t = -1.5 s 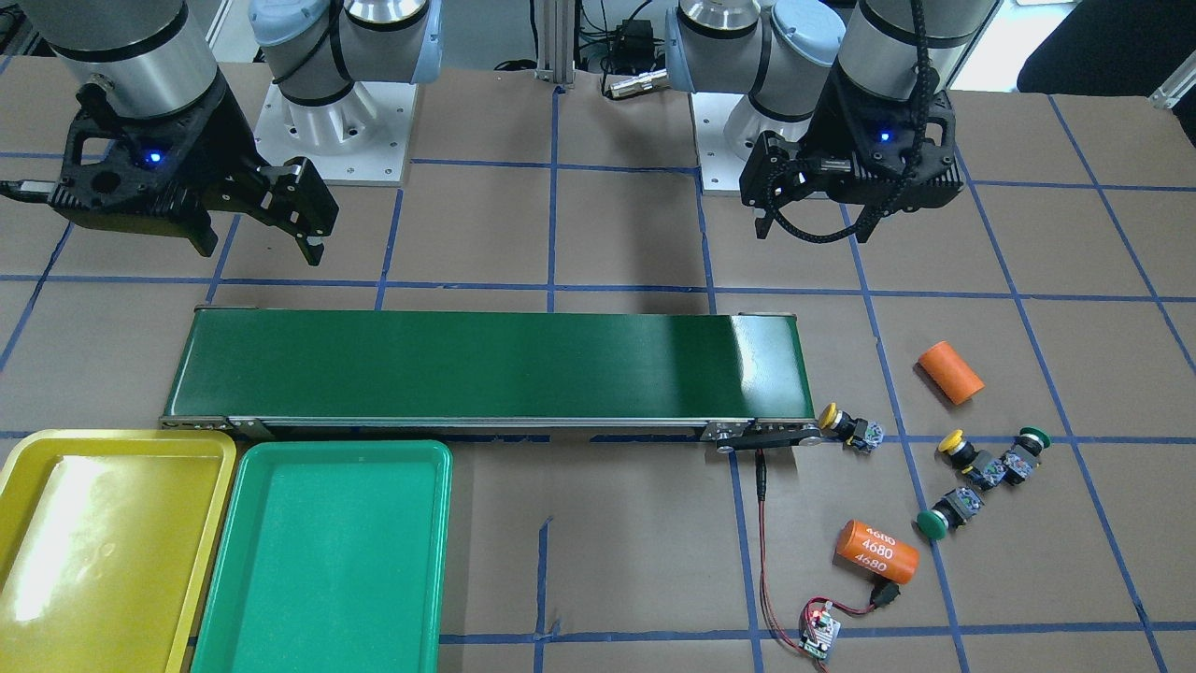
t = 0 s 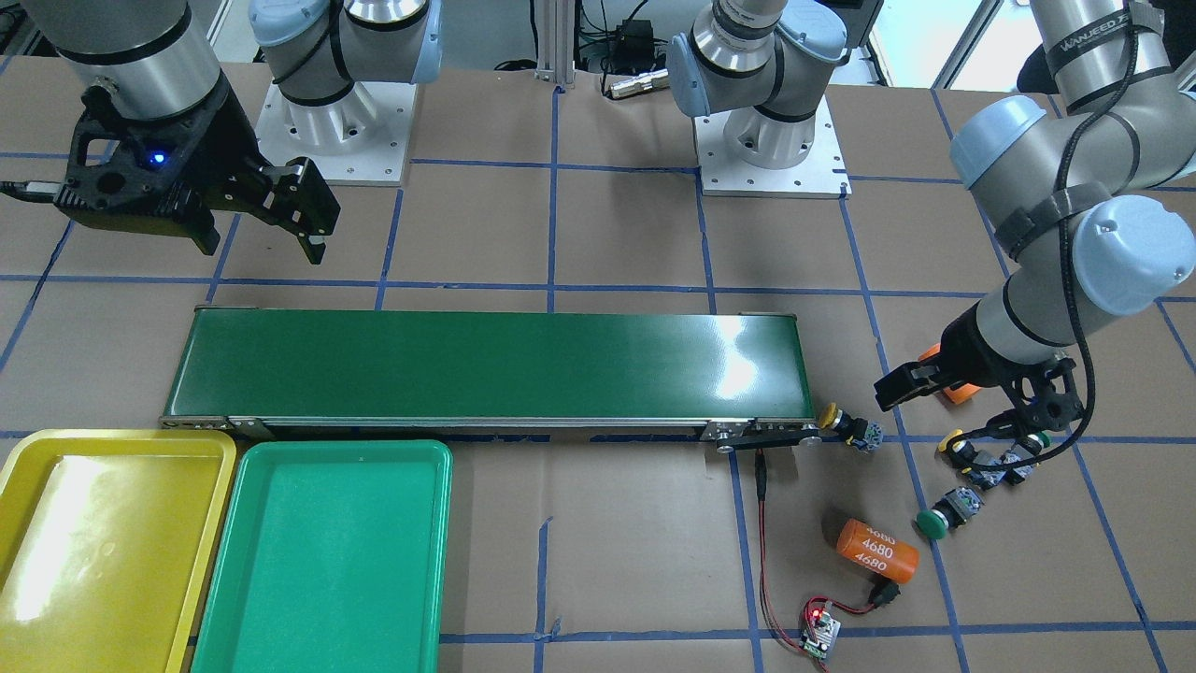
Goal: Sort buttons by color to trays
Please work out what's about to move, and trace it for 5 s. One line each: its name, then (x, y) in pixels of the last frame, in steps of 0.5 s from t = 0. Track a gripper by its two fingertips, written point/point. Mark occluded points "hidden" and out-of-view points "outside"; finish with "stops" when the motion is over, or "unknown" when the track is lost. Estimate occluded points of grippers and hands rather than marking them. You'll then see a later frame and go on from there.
yellow push button: (850, 428) (850, 428) (850, 428) (850, 428) (850, 428) (848, 409) (844, 379) hidden hidden hidden (701, 361)
robot's left gripper: (944, 386)/(881, 405) (932, 407)/(877, 430) (913, 422)/(863, 449) (899, 418)/(850, 445) (881, 419)/(837, 444) (876, 429)/(852, 441) (881, 398)/(852, 405) (782, 360)/(748, 354) (746, 368)/(714, 358) (745, 374)/(705, 362) (791, 400)/(718, 388)

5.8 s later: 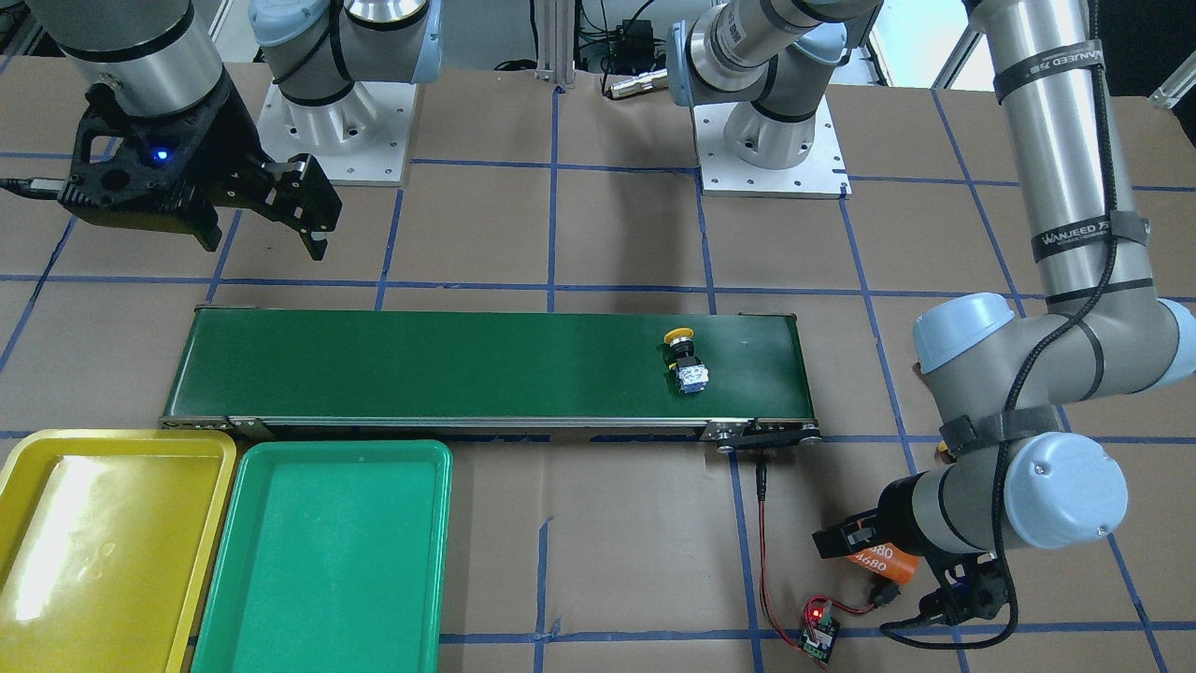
yellow push button: (686, 361) (672, 361) (657, 361) (644, 361) (631, 361) (617, 361) (602, 361) (588, 361) (573, 361) (558, 361) (543, 360)
orange cylinder marked 4680: (880, 555) (877, 554) (872, 556) (874, 563) (863, 536) (825, 463) (787, 390) (764, 363) (747, 355) (736, 358) (724, 361)
robot's left gripper: (884, 515)/(821, 538) (900, 511)/(847, 545) (887, 540)/(839, 578) (867, 534)/(834, 557) (876, 520)/(845, 536) (858, 416)/(821, 422) (784, 343)/(748, 348) (740, 318)/(714, 342) (725, 323)/(708, 353) (741, 324)/(717, 370) (798, 328)/(754, 375)

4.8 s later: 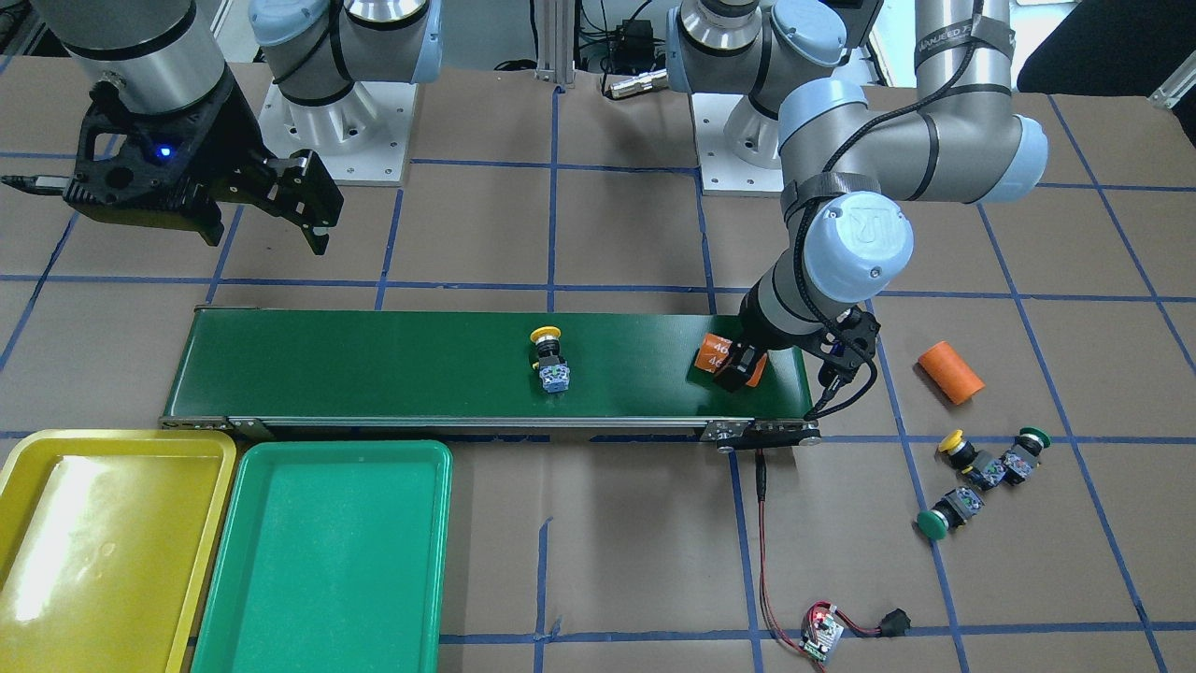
yellow push button: (549, 361) (534, 360) (519, 359) (505, 359) (491, 359) (475, 359) (461, 359) (446, 359) (431, 359) (416, 359) (401, 359)
orange cylinder marked 4680: (731, 361) (715, 361) (700, 361) (685, 361) (670, 361) (657, 361) (643, 361) (629, 361) (615, 361) (599, 360) (583, 360)
plain orange cylinder: (949, 370) (949, 370) (949, 370) (949, 372) (950, 374) (953, 371) (926, 358) (888, 347) (792, 342) (734, 345) (712, 354)
robot's left gripper: (758, 319)/(725, 373) (876, 338)/(823, 374) (969, 340)/(914, 360) (986, 366)/(928, 374) (985, 370)/(931, 373) (968, 377)/(928, 379) (956, 378)/(928, 382) (899, 349)/(874, 362) (795, 334)/(776, 357) (730, 346)/(718, 373) (765, 357)/(735, 399)
robot's right gripper: (318, 243)/(222, 235) (319, 243)/(222, 234) (319, 243)/(222, 234) (319, 243)/(223, 235) (319, 243)/(223, 234) (319, 243)/(222, 234) (319, 243)/(222, 234) (316, 242)/(220, 233) (321, 217)/(227, 207) (339, 266)/(255, 257) (362, 310)/(286, 305)

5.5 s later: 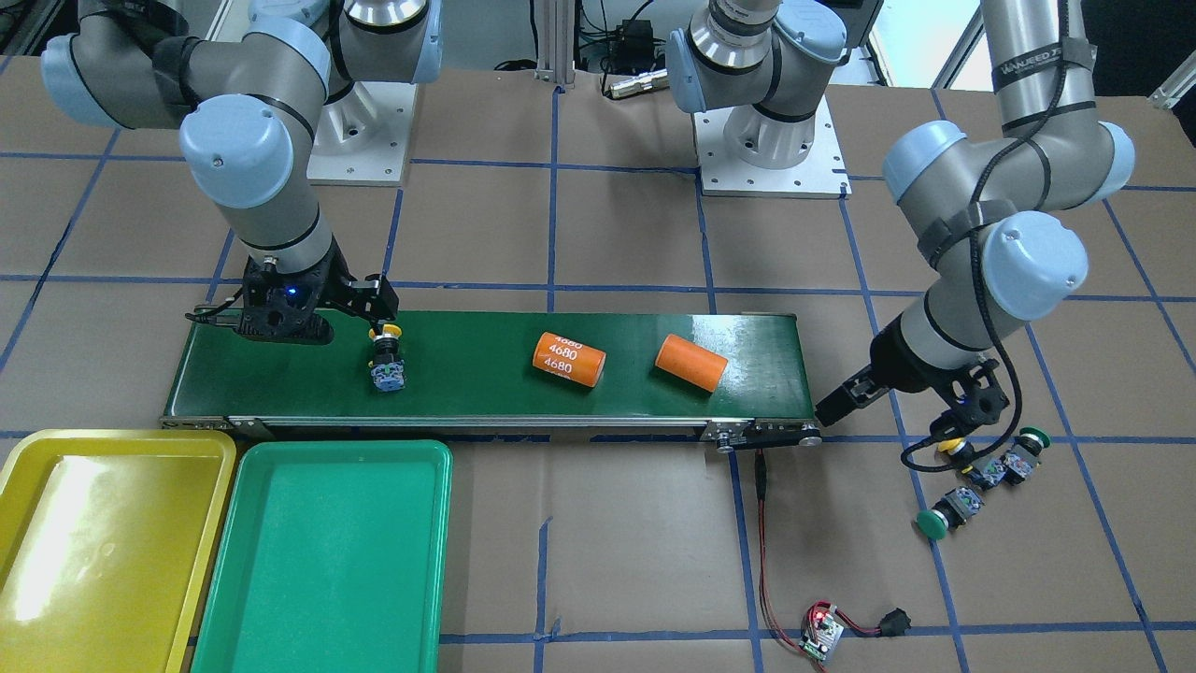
yellow push button: (387, 359) (371, 360) (351, 365) (280, 414) (209, 463) (150, 500) (116, 515) (81, 529) stops
orange cylinder marked 4680: (568, 359) (552, 359) (537, 359) (521, 358) (506, 358) (490, 357) (475, 357) (460, 357) (444, 357) (428, 357) (412, 357)
plain orange cylinder: (691, 363) (676, 362) (660, 361) (645, 361) (630, 361) (615, 361) (600, 361) (585, 361) (569, 360) (553, 359) (538, 359)
yellow push button: (972, 458) (972, 458) (972, 458) (973, 460) (975, 461) (973, 456) (965, 438) (958, 421) (864, 393) (758, 365) (690, 349)
robot's left gripper: (871, 390)/(822, 420) (974, 456)/(911, 468) (982, 450)/(924, 454) (983, 451)/(929, 456) (985, 460)/(931, 467) (984, 460)/(932, 469) (968, 462)/(943, 466) (963, 425)/(938, 431) (869, 374)/(846, 387) (735, 341)/(716, 361) (698, 346)/(681, 371)
robot's right gripper: (377, 327)/(305, 322) (384, 339)/(317, 334) (377, 350)/(328, 347) (355, 359)/(329, 357) (270, 416)/(242, 414) (153, 503)/(124, 503) (96, 515)/(68, 515) (103, 467)/(30, 468) (213, 352)/(134, 353) (261, 329)/(186, 332) (265, 315)/(188, 329)

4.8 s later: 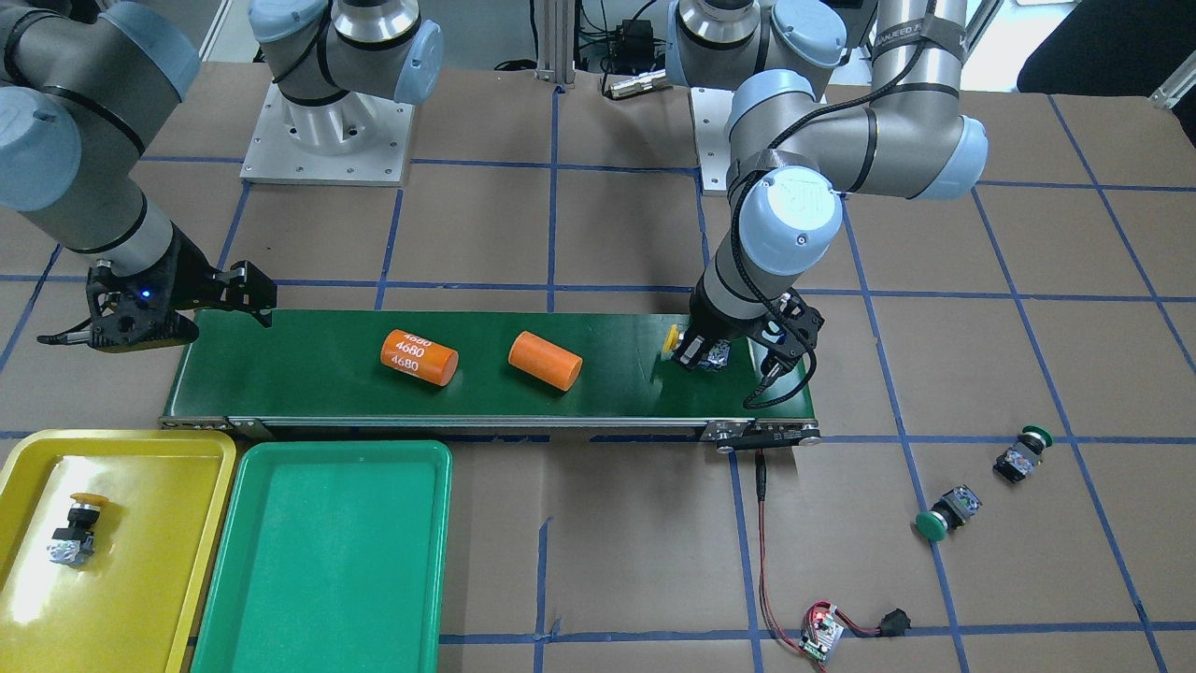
orange cylinder marked 4680: (419, 357) (404, 356) (389, 354) (373, 353) (358, 353) (343, 353) (330, 353) (317, 353) (304, 351) (286, 349) (268, 347)
plain orange cylinder: (544, 359) (530, 358) (515, 358) (501, 357) (485, 357) (472, 357) (456, 357) (441, 357) (427, 357) (411, 356) (396, 356)
yellow push button: (697, 348) (680, 352) (663, 356) (647, 359) (633, 359) (618, 359) (604, 359) (590, 359) (575, 359) (560, 359) (545, 359)
green push button: (949, 512) (949, 512) (949, 512) (949, 512) (949, 512) (949, 512) (946, 502) (934, 483) (872, 415) (797, 391) (722, 366)
robot's left gripper: (702, 338)/(685, 360) (722, 341)/(685, 385) (883, 388)/(829, 413) (965, 449)/(895, 437) (993, 515)/(930, 469) (986, 540)/(931, 487) (963, 534)/(927, 499) (952, 504)/(929, 479) (879, 432)/(860, 406) (749, 372)/(738, 345) (691, 363)/(682, 336)
robot's right gripper: (265, 319)/(189, 328) (264, 313)/(188, 331) (259, 305)/(187, 343) (247, 307)/(196, 365) (249, 316)/(217, 378) (266, 313)/(240, 375) (294, 309)/(276, 371) (306, 307)/(292, 369) stops

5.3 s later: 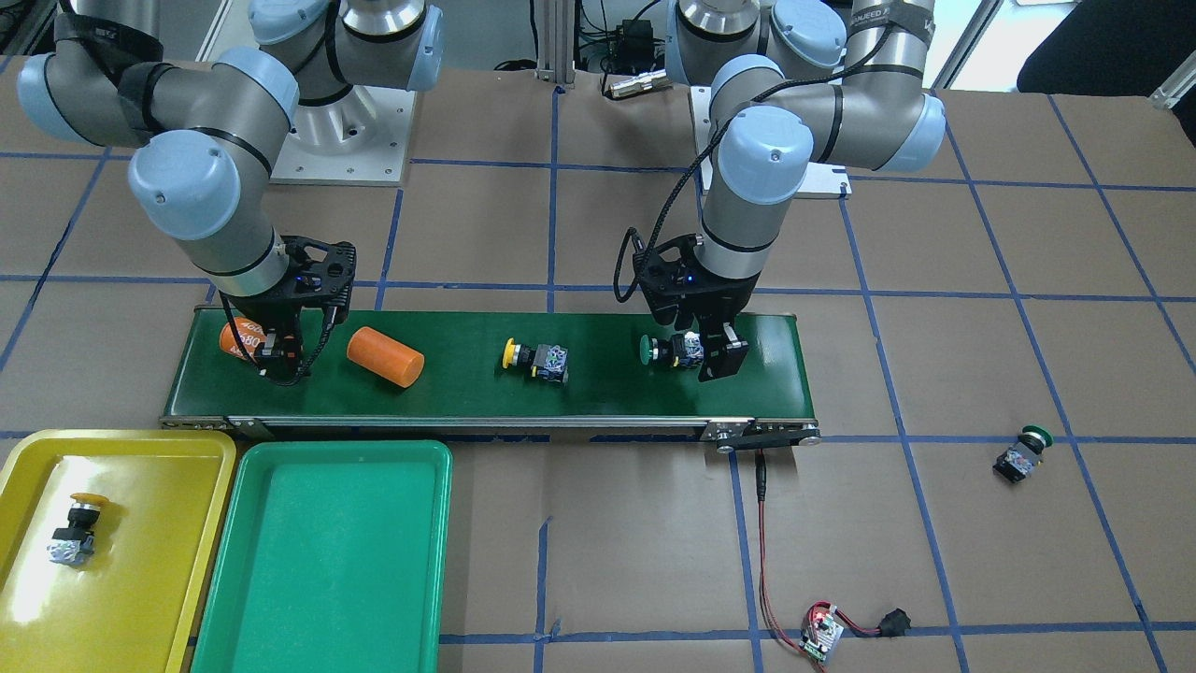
orange cylinder marked 4680: (256, 346) (242, 345) (227, 344) (211, 344) (194, 343) (177, 342) (159, 334) (140, 325) (143, 318) (148, 312) (151, 308)
plain orange cylinder: (385, 355) (370, 355) (355, 355) (341, 354) (329, 352) (316, 350) (299, 346) (281, 343) (266, 342) (253, 342) (245, 342)
yellow push button: (534, 359) (520, 359) (506, 359) (491, 359) (476, 359) (461, 359) (445, 358) (430, 357) (415, 357) (399, 357) (391, 357)
green push button: (671, 350) (657, 350) (644, 350) (629, 350) (614, 350) (599, 350) (584, 350) (570, 350) (555, 350) (540, 350) (531, 350)
green push button: (1022, 454) (1022, 454) (1022, 454) (1022, 454) (1022, 454) (1022, 454) (994, 439) (959, 419) (863, 388) (758, 355) (697, 336)
robot's left gripper: (702, 375)/(682, 332) (841, 401)/(789, 348) (984, 419)/(917, 382) (1045, 452)/(981, 413) (1063, 485)/(1001, 442) (1049, 484)/(993, 442) (1024, 470)/(998, 449) (968, 443)/(944, 418) (834, 385)/(816, 358) (735, 360)/(722, 333) (697, 361)/(685, 333)
robot's right gripper: (315, 306)/(303, 368) (315, 306)/(304, 368) (317, 306)/(306, 368) (319, 309)/(308, 371) (324, 309)/(315, 371) (331, 310)/(323, 372) (332, 311)/(323, 373) (342, 310)/(333, 372) (350, 312)/(342, 373) (370, 329)/(363, 388) (374, 350)/(371, 378)

